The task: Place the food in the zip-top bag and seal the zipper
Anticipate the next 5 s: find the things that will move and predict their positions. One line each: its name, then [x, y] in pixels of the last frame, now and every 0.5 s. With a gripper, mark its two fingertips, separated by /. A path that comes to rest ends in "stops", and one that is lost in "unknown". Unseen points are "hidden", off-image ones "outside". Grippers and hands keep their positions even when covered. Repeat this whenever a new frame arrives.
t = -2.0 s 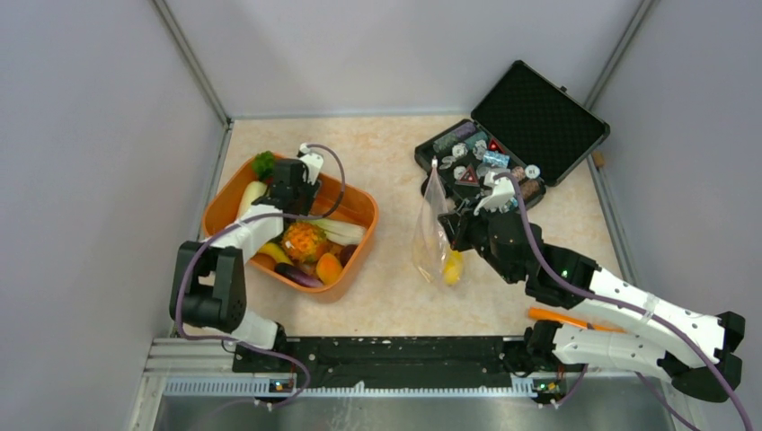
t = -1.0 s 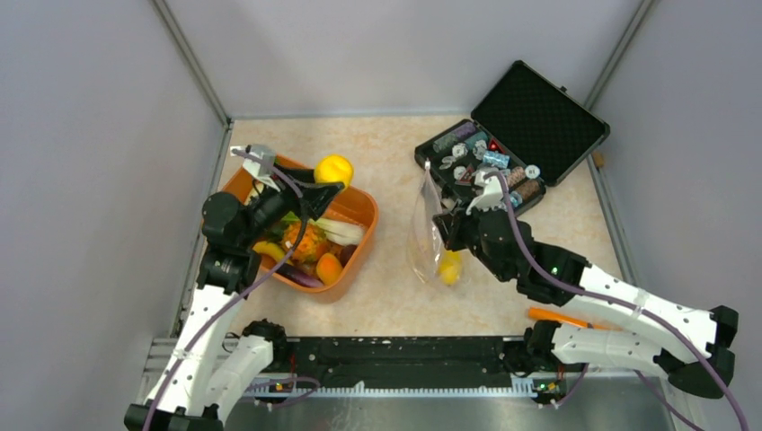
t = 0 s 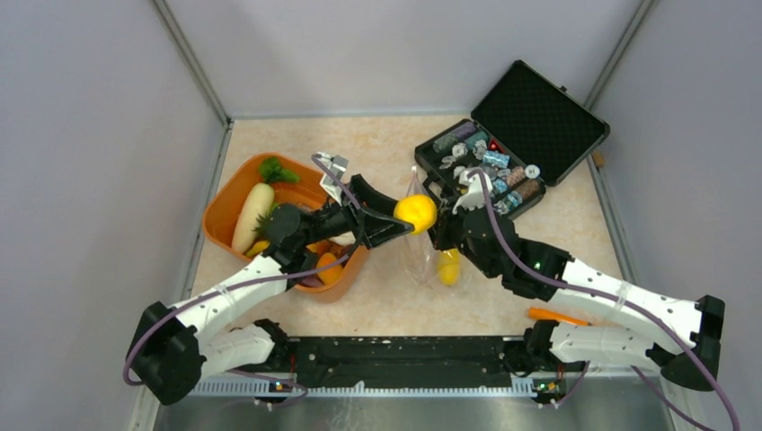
yellow lemon: [416, 213] [412, 211] [410, 219] [432, 255] [452, 257] stops
elongated yellow fruit: [448, 265] [451, 264] [456, 264] [461, 264] stops
robot's left gripper: [413, 209]/[413, 223] [406, 208]/[416, 220] [404, 216]/[417, 228] [394, 209]/[415, 226] [387, 213]/[410, 228] [384, 212]/[407, 228] [328, 198]/[364, 204] [264, 199]/[300, 198] [256, 199]/[289, 207] [244, 188]/[274, 198] [246, 191]/[272, 198]
robot's right gripper: [424, 217]/[425, 217] [432, 213]/[432, 213] [427, 214]/[428, 214] [429, 216]/[430, 215] [435, 206]/[436, 206] [428, 210]/[429, 210] [424, 215]/[425, 215] [427, 214]/[428, 214] [434, 213]/[435, 213] stops

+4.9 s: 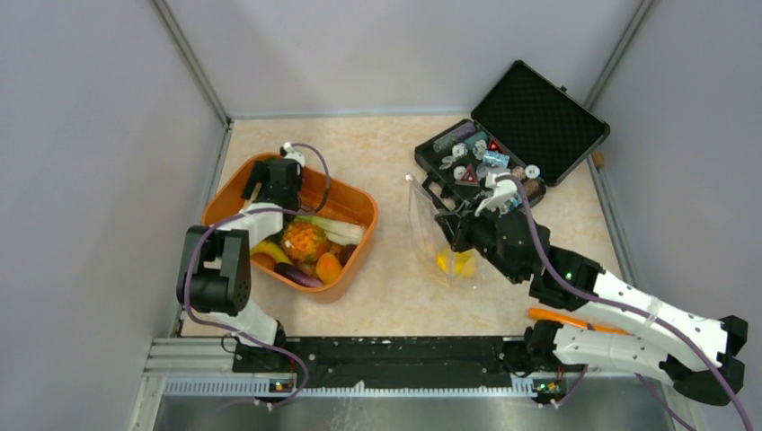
white radish with green leaves: [256, 202] [256, 202] [257, 183] [270, 169] [302, 176] [338, 195] [365, 206] [392, 229] [416, 252] [418, 251] [420, 239]
robot's left gripper: [246, 190]/[274, 199] [249, 194]/[269, 199] [242, 170]/[267, 169] [257, 165]/[282, 163] [297, 158]/[314, 162] [335, 171]/[338, 184] [366, 182]/[368, 201] [397, 195]/[404, 216] [401, 198]/[417, 228] [401, 215]/[415, 245] [386, 201]/[407, 235]
robot's right gripper: [437, 215]/[438, 214] [437, 215]/[438, 214] [436, 215]/[437, 215] [433, 216]/[434, 215] [427, 216]/[429, 216] [420, 217]/[421, 217] [418, 216]/[418, 216] [421, 212]/[421, 212] [424, 211]/[424, 211] [424, 213]/[425, 213] [433, 194]/[434, 194]

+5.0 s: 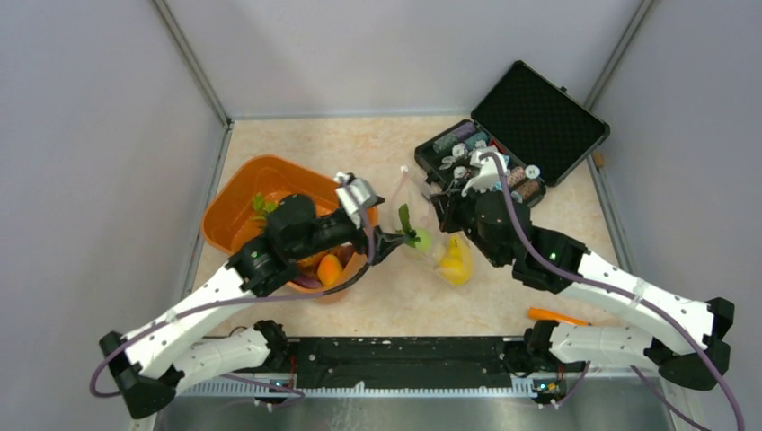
clear zip-top bag: [430, 231] [442, 225] [450, 215] [440, 218] [432, 221] [431, 221] [425, 237] [428, 228] [430, 219] [442, 228] [456, 240]
yellow lemon: [454, 270] [463, 263] [470, 253] [457, 254] [442, 255] [418, 262] [415, 280] [425, 270] [435, 261] [456, 267] [477, 273]
white radish with green leaves: [420, 239] [432, 230] [441, 217] [431, 225] [423, 229] [425, 219] [424, 237] [424, 233] [424, 229] [431, 238] [439, 248]
elongated yellow fruit: [458, 255] [464, 247] [468, 236] [454, 236] [440, 239] [424, 253] [418, 270] [428, 253] [439, 236] [465, 244] [493, 255]
robot's left gripper: [386, 201]/[407, 235] [373, 205]/[400, 229] [375, 199]/[403, 221] [403, 199]/[425, 202] [405, 205]/[406, 205] [417, 181]/[417, 181] [426, 196]/[426, 196] [411, 188]/[411, 188] [406, 193]/[406, 193] [422, 200]/[422, 200] [381, 214]/[405, 218]
robot's right gripper: [433, 194]/[433, 194] [490, 170]/[490, 170] [459, 174]/[459, 174] [445, 184]/[446, 184] [443, 185]/[443, 185] [459, 187]/[459, 186] [464, 196]/[465, 196] [450, 183]/[450, 183] [448, 188]/[449, 188] [480, 182]/[481, 182] [446, 207]/[446, 206]

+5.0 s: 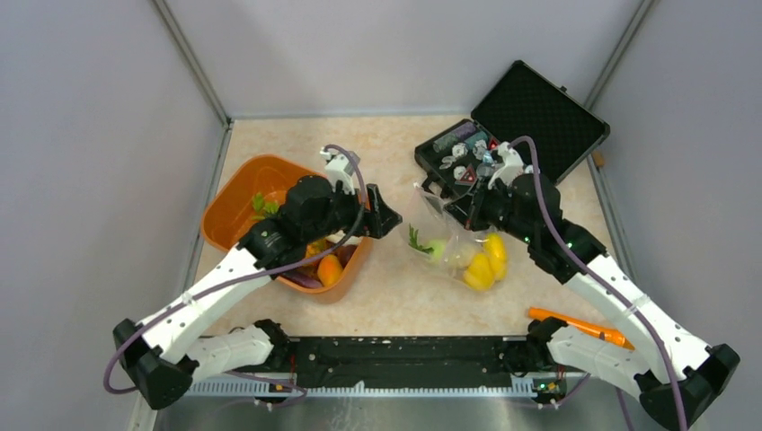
orange plastic basket: [289, 227] [289, 227] [289, 227] [287, 225] [274, 218] [289, 224] [311, 234] stops
clear zip-top bag: [457, 240] [449, 240] [441, 239] [437, 241] [437, 238] [440, 235] stops
yellow lemon: [479, 274] [472, 273] [465, 273] [460, 273] stops
white radish with green leaves: [439, 249] [436, 250] [433, 252] [426, 251] [423, 248] [426, 245] [430, 243] [427, 244] stops
orange-yellow mango: [329, 269] [329, 269] [329, 269] [325, 266] [313, 255] [323, 266] [340, 284] [343, 287] [343, 287] [343, 287] [337, 281]
small toy pineapple: [300, 240] [300, 240] [300, 240] [297, 238] [284, 229] [295, 237] [312, 248] [318, 250] [319, 251] [319, 251] [305, 229]
purple eggplant: [298, 276] [298, 276] [298, 276] [296, 274] [284, 264] [294, 273] [310, 288] [313, 292] [313, 292] [313, 292] [308, 286]
pale green celery stalk: [330, 229] [330, 229] [330, 229] [327, 227] [313, 217] [327, 225] [348, 239] [355, 245] [355, 245] [355, 245] [349, 240]
dark purple round fruit: [348, 255] [348, 255] [348, 255] [344, 252] [331, 242] [342, 253] [360, 271] [363, 275] [363, 275] [363, 275] [358, 270]
small yellow banana: hidden hidden [274, 255] [272, 253] hidden hidden [292, 264] hidden [295, 265] [295, 265] [291, 259]
elongated yellow fruit: [495, 256] [485, 255] [475, 255] stops
robot's left gripper: [372, 212]/[400, 217] [292, 205]/[326, 195] [305, 229]/[338, 222] [314, 233]/[346, 226] [299, 220]/[329, 209] [319, 234]/[348, 228] [346, 259]/[374, 268] [316, 246]/[351, 251] [297, 256]/[331, 245] [311, 251]/[328, 244] [291, 227]/[312, 216]
robot's right gripper: [445, 206]/[445, 206] [440, 206]/[440, 205] [439, 207]/[440, 207] [435, 207]/[436, 207] [437, 201]/[438, 201] [440, 199]/[440, 199] [446, 198]/[446, 198] [446, 197]/[446, 197] [438, 197]/[438, 197] stops

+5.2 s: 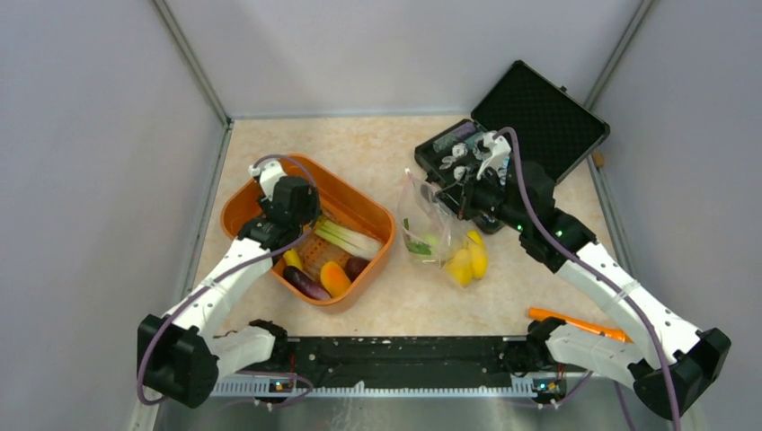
orange-yellow mango: [335, 279] [332, 276] [332, 276] [332, 276] [332, 276] [332, 276] [333, 274] [334, 269] [333, 257] [329, 243] [336, 227]
dark purple round fruit: [356, 268] [354, 266] [354, 265] [354, 265] [354, 265] [354, 264] [353, 254] [351, 243] hidden [321, 250] [321, 250]
small yellow banana: [289, 256] [287, 254] [287, 252] [285, 250] [285, 250] [285, 250] [286, 249] hidden hidden [282, 242] [282, 242]
robot's left gripper: [289, 214]/[310, 203] [295, 216]/[316, 207] [296, 218]/[327, 205] [296, 204]/[327, 193] [312, 218]/[342, 212] [325, 259]/[358, 263] [328, 273]/[359, 276] [329, 264]/[349, 264] [327, 238]/[347, 236] [315, 219]/[335, 216] [337, 200]/[353, 204]

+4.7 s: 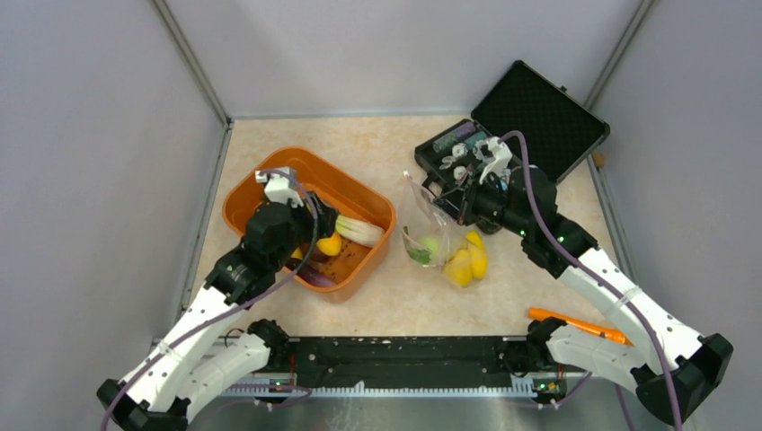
orange-yellow mango: [327, 238] [340, 222] [384, 205] [408, 206] [423, 228] [437, 245] [448, 247] [458, 250] stops
robot's left gripper: [317, 212]/[337, 210] [345, 196]/[360, 203] [396, 181]/[404, 190] [418, 176]/[427, 190] [419, 179]/[433, 195] [413, 176]/[435, 198] [351, 174]/[384, 187] [302, 219]/[338, 217] [319, 236]/[352, 236] [336, 248]/[367, 247] [344, 250]/[371, 251]
robot's right gripper: [434, 199]/[435, 199] [431, 201]/[431, 201] [429, 200]/[429, 200] [434, 197]/[434, 197] [437, 194]/[437, 194] [443, 192]/[443, 192] [464, 186]/[464, 186] [457, 190]/[457, 190] stops

